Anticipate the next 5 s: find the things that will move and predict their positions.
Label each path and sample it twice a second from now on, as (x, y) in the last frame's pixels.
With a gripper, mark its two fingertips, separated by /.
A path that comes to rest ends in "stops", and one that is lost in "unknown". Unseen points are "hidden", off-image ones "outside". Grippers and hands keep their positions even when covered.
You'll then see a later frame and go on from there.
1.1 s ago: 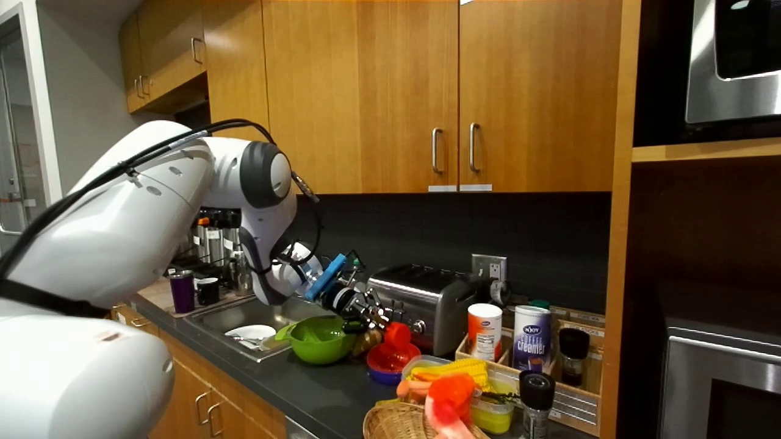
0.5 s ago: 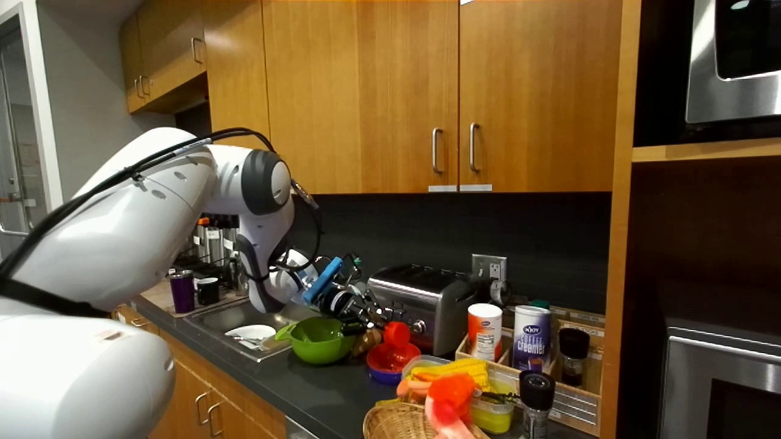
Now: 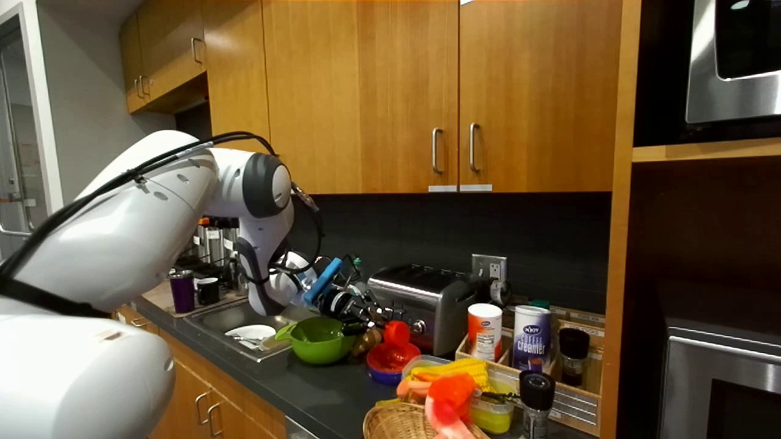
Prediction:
small red measuring cup: (395, 333) (397, 336) (398, 337) (399, 329) (399, 329) (399, 330) (396, 337) (390, 342) (382, 351) stops
gripper: (389, 318)/(386, 324) (389, 322)/(386, 327) (390, 322)/(387, 327) (391, 315)/(388, 320) (391, 314)/(388, 319) (391, 314)/(388, 319) (389, 325)/(384, 330) (388, 327)/(383, 332) (379, 344)/(374, 347) (379, 351)/(374, 354) (381, 351)/(375, 353)

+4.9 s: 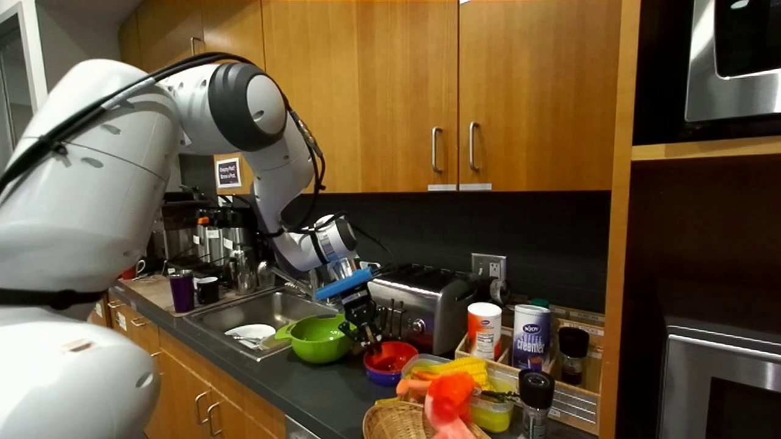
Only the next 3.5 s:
gripper: (381, 351)/(375, 353) (377, 354)/(371, 355) (380, 355)/(374, 355) (381, 353)/(375, 353) (381, 354)/(375, 354) (381, 354)/(375, 354) (386, 354)/(370, 354) (390, 348)/(358, 348)

